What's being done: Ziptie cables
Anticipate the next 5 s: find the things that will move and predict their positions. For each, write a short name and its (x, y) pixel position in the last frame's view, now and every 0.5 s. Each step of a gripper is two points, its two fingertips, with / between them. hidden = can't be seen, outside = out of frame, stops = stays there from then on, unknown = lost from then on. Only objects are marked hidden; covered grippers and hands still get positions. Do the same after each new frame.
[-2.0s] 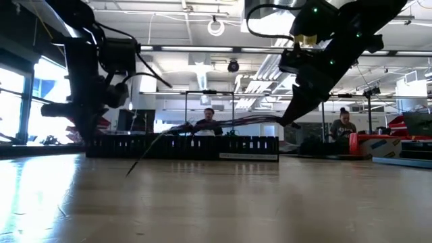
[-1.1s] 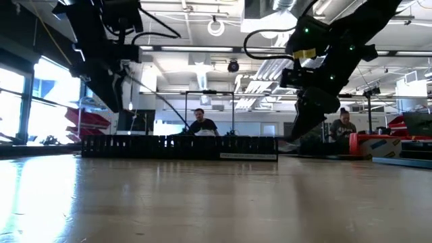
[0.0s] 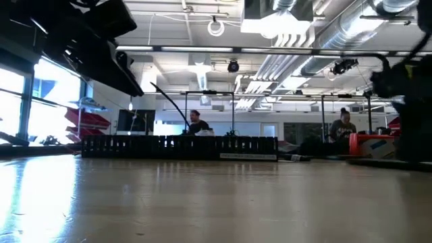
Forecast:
long black tray cover: (401, 165) (325, 173) (272, 175) (258, 172) (250, 167) (243, 162) (219, 88) (188, 101) (182, 119) (181, 126) (179, 130)
black zip tie: (177, 107) (177, 108) (177, 108) (177, 108) (177, 107) (177, 107) (178, 104) (174, 116) (171, 124) stops
robot's left gripper: (145, 93)/(139, 92) (133, 82)/(126, 80) (126, 66)/(119, 62) (118, 65)/(110, 60) (113, 64)/(104, 57) (128, 26)/(124, 18) (121, 18)/(121, 14) (114, 37)/(114, 36) (113, 80)/(113, 80) (109, 102)/(109, 102) (111, 118)/(111, 118)
robot's right gripper: (413, 170)/(426, 171) (249, 163)/(258, 167) (198, 107)/(202, 109) (181, 179)/(184, 162) outside/(190, 225) (163, 171)/(166, 168) (139, 74)/(148, 82) (123, 103)/(133, 107) (118, 120)/(128, 123) (115, 128)/(125, 131) (114, 132)/(125, 135)

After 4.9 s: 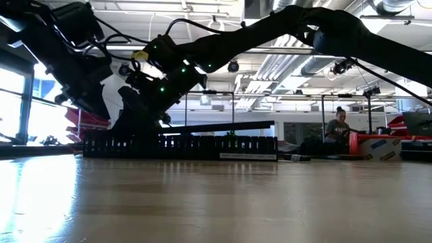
black zip tie: (170, 127) (169, 125) (169, 124) (169, 124) (169, 123) (169, 123) (169, 124) (169, 124) (169, 124) (169, 125) (168, 116)
robot's left gripper: (109, 117)/(109, 117) (113, 119)/(113, 119) (117, 115)/(117, 115) (120, 111)/(120, 111) (114, 118)/(114, 118) (112, 124)/(112, 124) (111, 126)/(111, 126) (110, 132)/(110, 132) (110, 136)/(110, 136) (112, 142)/(112, 142) (112, 142)/(112, 142)
robot's right gripper: (114, 132)/(124, 135) (113, 132)/(124, 134) (109, 128)/(120, 131) (109, 124)/(120, 127) (110, 123)/(122, 125) (112, 125)/(124, 127) (112, 134)/(124, 136) (113, 136)/(125, 137) (114, 138)/(126, 139) (113, 145)/(125, 146) (122, 118)/(132, 120)

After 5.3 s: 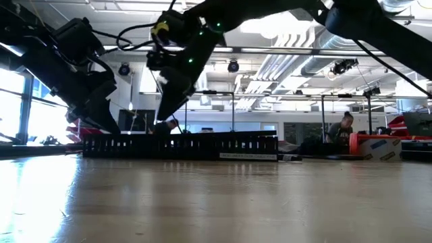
black slotted cable tray: (180, 148) (179, 148) (178, 148) (178, 148) (179, 148) (181, 148) (187, 148) (193, 148) (199, 148) (204, 148) (205, 148)
long black tray cover: (180, 136) (179, 136) (178, 136) (178, 136) (179, 137) (181, 137) (187, 137) (193, 137) (199, 137) (204, 137) (205, 137)
bundle of cables: (186, 151) (183, 151) (182, 151) (181, 151) (182, 151) (185, 151) (191, 151) (197, 151) (202, 151) (206, 151) (207, 151)
black zip tie: (166, 103) (165, 102) (164, 102) (164, 102) (165, 102) (167, 102) (172, 102) (177, 101) (182, 101) (186, 101) (187, 101)
robot's left gripper: (112, 142)/(112, 142) (112, 141)/(112, 141) (112, 141)/(112, 141) (113, 140)/(113, 140) (113, 140)/(113, 140) (114, 140)/(114, 140) (147, 102)/(147, 102) (93, 135)/(93, 135) (112, 149)/(112, 149) (111, 131)/(111, 131) (120, 87)/(120, 87)
robot's right gripper: (157, 120)/(161, 120) (206, 108)/(206, 108) (217, 108)/(217, 108) (210, 63)/(210, 63) (222, 112)/(222, 112) (243, 138)/(243, 138) (305, 128)/(305, 128) (315, 142)/(315, 142) (290, 156)/(290, 156) (305, 140)/(305, 140) (325, 102)/(325, 102)

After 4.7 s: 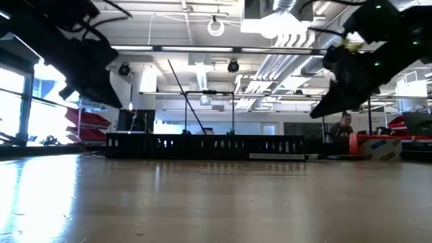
robot's left gripper: (121, 109)/(121, 109) (119, 70)/(119, 70) (116, 78)/(116, 78) (117, 80)/(117, 80) (112, 49)/(112, 49) (112, 50)/(112, 50) (113, 51)/(113, 51) (113, 50)/(113, 50) (112, 50)/(112, 50) (113, 54)/(113, 54) (113, 54)/(113, 54)
robot's right gripper: (309, 119)/(309, 119) (331, 82)/(331, 82) (338, 63)/(338, 63) (339, 61)/(339, 61) (357, 44)/(357, 44) (360, 43)/(360, 43) (352, 51)/(352, 51) stops

